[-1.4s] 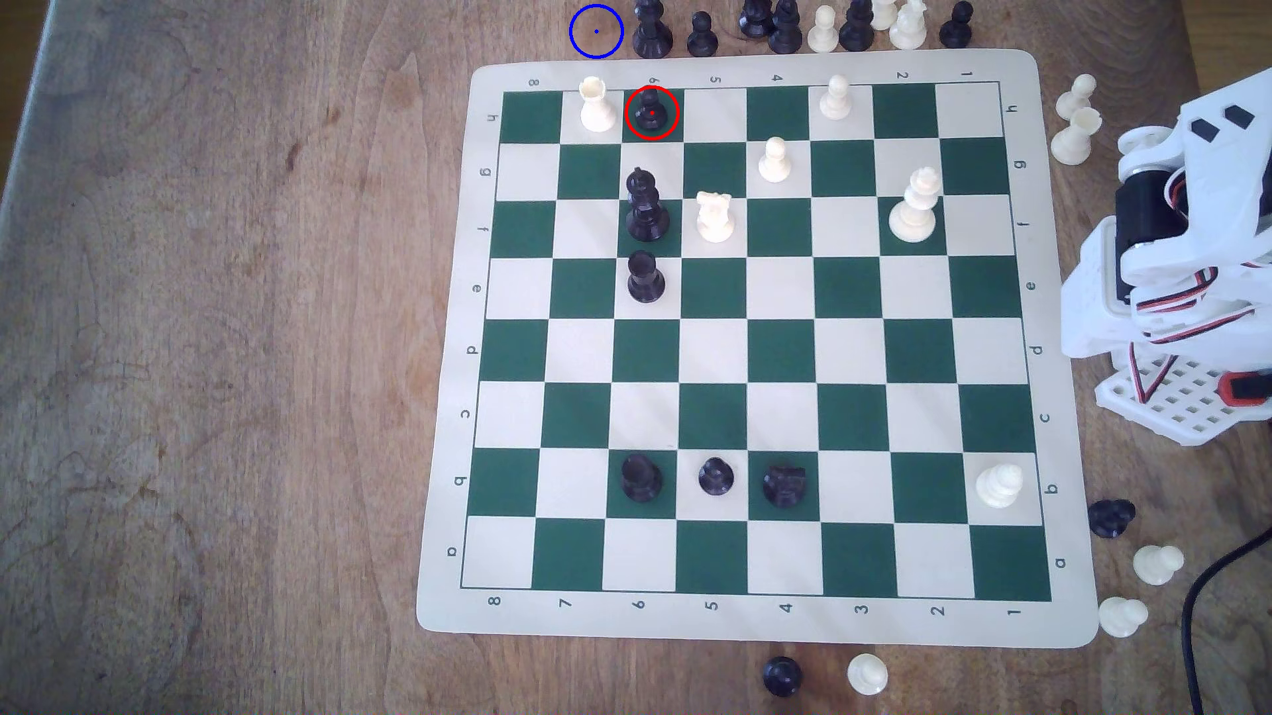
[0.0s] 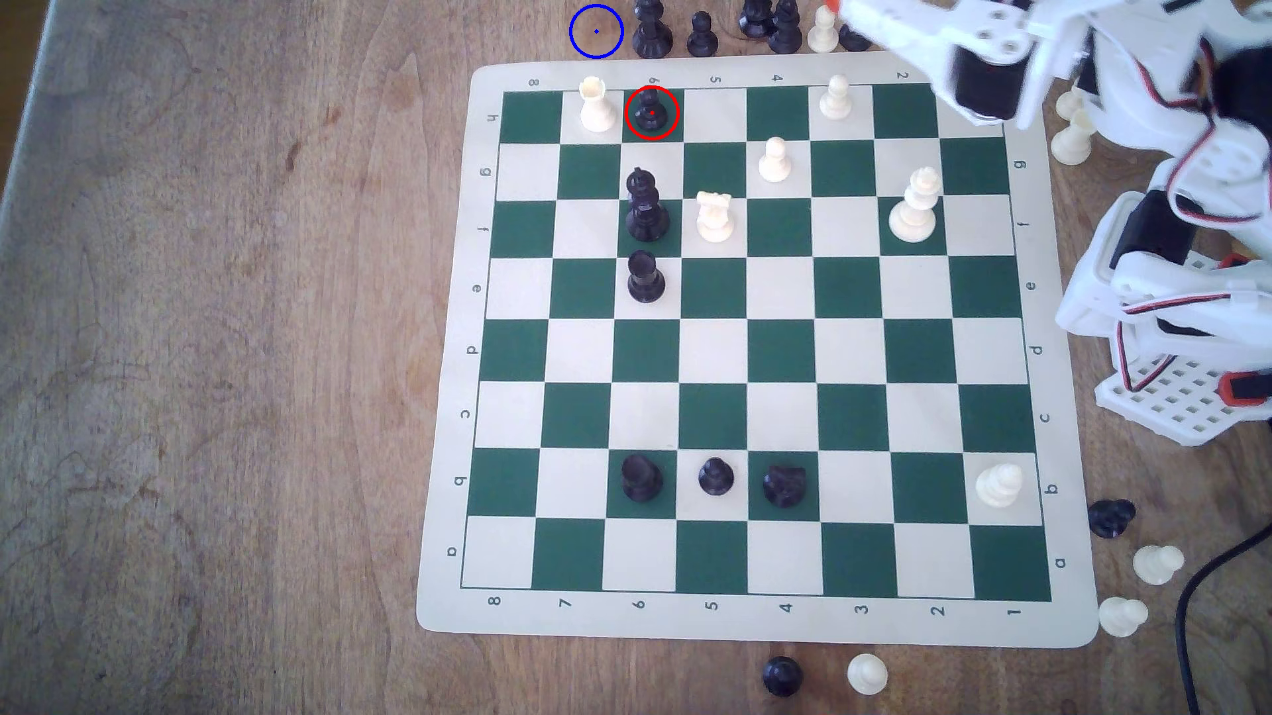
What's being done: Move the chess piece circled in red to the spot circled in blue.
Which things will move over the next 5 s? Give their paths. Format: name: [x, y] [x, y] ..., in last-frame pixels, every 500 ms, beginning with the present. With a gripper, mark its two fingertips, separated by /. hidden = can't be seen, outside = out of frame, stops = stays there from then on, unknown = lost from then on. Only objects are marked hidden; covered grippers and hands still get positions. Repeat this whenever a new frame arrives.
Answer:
gripper: outside [722, 23]/[716, 33] [670, 67]/[657, 90] [676, 81]/[659, 114] [670, 78]/[652, 110] [660, 94]/[644, 124] [637, 82]/[624, 107] [626, 85]/[616, 105] [636, 95]/[626, 116] [641, 98]/[636, 107] [624, 16]/[620, 26]

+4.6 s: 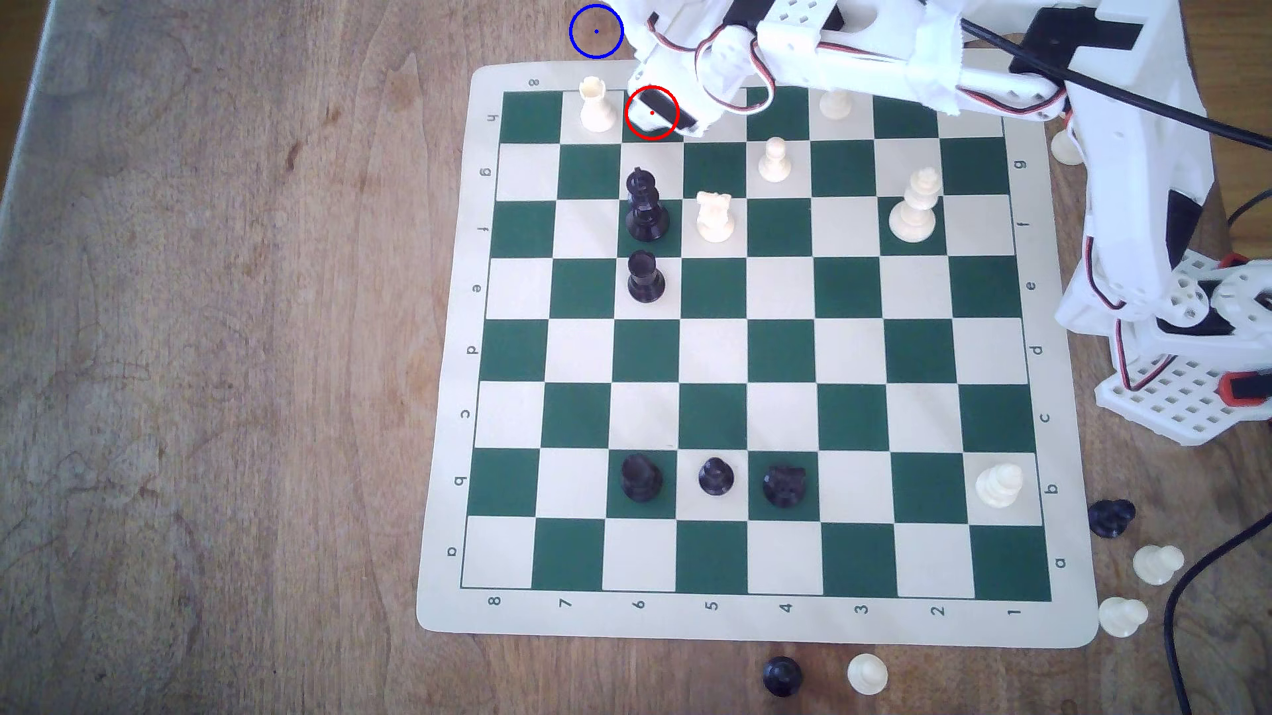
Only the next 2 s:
gripper: [642, 97]/[638, 106] outside outside [582, 14]/[578, 24] [581, 25]/[577, 34]

